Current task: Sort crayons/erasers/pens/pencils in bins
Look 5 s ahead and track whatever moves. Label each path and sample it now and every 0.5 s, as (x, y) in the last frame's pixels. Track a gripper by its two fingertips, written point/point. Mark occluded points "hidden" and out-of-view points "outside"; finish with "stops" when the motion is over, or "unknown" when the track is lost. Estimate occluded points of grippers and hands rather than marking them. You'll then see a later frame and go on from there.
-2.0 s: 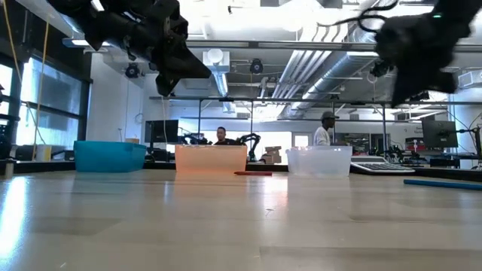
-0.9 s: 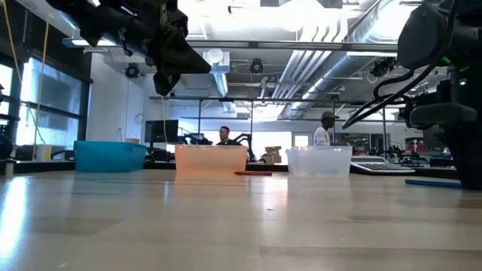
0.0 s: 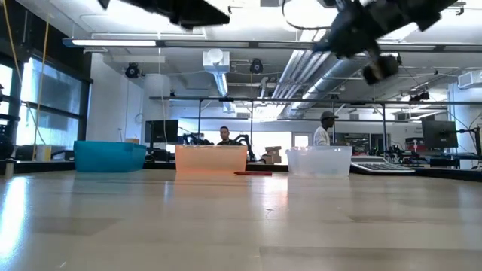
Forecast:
blue pen: (328, 39) (252, 3) (246, 2) (239, 2) (233, 8) (226, 18) (230, 21) (246, 17) (251, 12) (249, 6) (249, 3)
robot's left gripper: (229, 22)/(229, 21) outside outside outside (240, 3)/(240, 3) (234, 24)/(234, 25) (236, 26)/(236, 26) (259, 30)/(259, 30) (260, 23)/(260, 19) (261, 9)/outside (260, 3)/(260, 2)
robot's right gripper: (314, 51)/(314, 51) outside outside outside outside outside outside/(242, 1) outside/(237, 3) outside outside outside

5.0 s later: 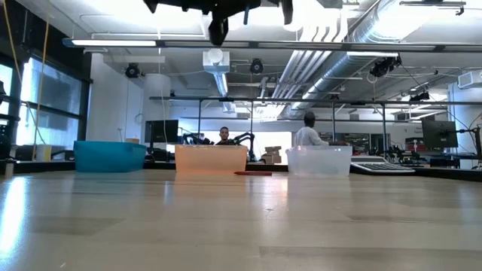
blue pen: (249, 3) (216, 29) (113, 11) (50, 1) hidden hidden hidden hidden hidden hidden hidden
robot's left gripper: (260, 3)/(260, 2) (223, 42)/(224, 41) (88, 6)/(88, 6) outside outside outside outside outside outside (151, 16)/(151, 16) (187, 38)/(187, 38)
robot's right gripper: outside outside (300, 6)/(301, 6) (303, 11)/(303, 11) (302, 12)/(302, 12) (303, 14)/(303, 14) (303, 14)/(303, 14) (303, 14)/(303, 14) (304, 18)/(304, 18) (307, 25)/(307, 25) (277, 63)/(277, 63)

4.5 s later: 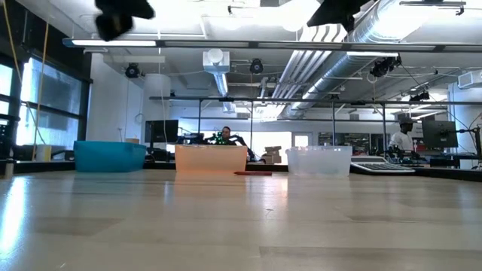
red crayon: (253, 173) (253, 173) (253, 173) (253, 173) (253, 173) (250, 166) (242, 149) (221, 119) (218, 151) (215, 167) (213, 171)
robot's left gripper: (151, 16)/(151, 16) (187, 38)/(187, 38) (171, 26)/(171, 26) (165, 30)/(165, 30) (165, 31)/(165, 31) (164, 32)/(164, 32) (164, 34)/(164, 34) (164, 35)/(164, 35) (164, 34)/(164, 34) (164, 34)/(164, 34) (164, 40)/(164, 40)
robot's right gripper: (307, 25)/(307, 25) (277, 63)/(277, 63) (265, 120)/(264, 121) (266, 153)/(265, 153) (266, 172)/(266, 172) (266, 175)/(266, 175) (257, 152)/(257, 152) (226, 112)/(227, 112) (230, 148)/(230, 148) (228, 151)/(232, 152) (223, 110)/(223, 110)

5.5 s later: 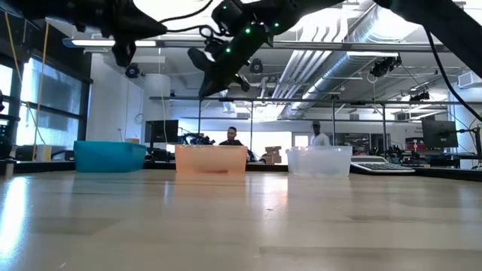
robot's left gripper: (167, 31)/(167, 31) (167, 30)/(167, 30) (167, 39)/(167, 39) (170, 46)/(170, 46) (170, 46)/(170, 46) (169, 44)/(169, 44) (169, 44)/(169, 44) (170, 45)/(170, 45) stops
robot's right gripper: (200, 95)/(200, 95) (221, 106)/(221, 106) (304, 90)/(304, 90) (462, 70)/(462, 70) outside outside outside outside outside outside outside

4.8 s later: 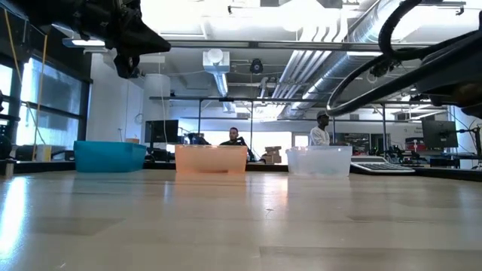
yellow eraser: hidden hidden hidden (258, 55) (238, 48) (243, 52) (246, 54) (245, 56) (237, 60) (217, 66) (166, 88)
robot's left gripper: (170, 48)/(170, 48) (170, 49)/(170, 49) (172, 47)/(172, 47) (187, 46)/(187, 36) (206, 50)/(207, 31) (231, 58)/(233, 38) (239, 67)/(242, 47) (242, 60)/(243, 51) (241, 56)/(241, 55) (216, 63)/(216, 62) (167, 83)/(167, 83)
robot's right gripper: outside outside (340, 66)/(348, 73) (255, 64)/(259, 68) (242, 50)/(245, 53) (251, 58)/(254, 60) (252, 57)/(254, 60) (252, 57)/(254, 60) (244, 52)/(251, 57) (239, 20)/(247, 27) (263, 42)/(263, 42)

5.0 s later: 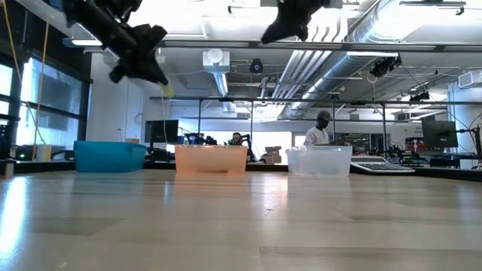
yellow eraser: (166, 88) (131, 112) (121, 122) (120, 137) (120, 142) (121, 149) (121, 156) (122, 163) stops
robot's left gripper: (167, 83)/(167, 83) (133, 107)/(133, 107) (122, 117)/(123, 117) (122, 129)/(122, 129) (120, 138)/(124, 138) (118, 138)/(126, 139) (120, 130)/(131, 132) (143, 95)/(146, 94) (174, 67)/(174, 67) stops
robot's right gripper: (263, 42)/(263, 42) (301, 45)/(301, 45) (304, 41)/(304, 41) (305, 43)/(305, 43) (304, 43)/(304, 43) (306, 46)/(306, 46) (308, 48)/(308, 48) (326, 26)/(326, 26) (359, 45)/(359, 45) (381, 57)/(381, 57) (386, 54)/(386, 54)

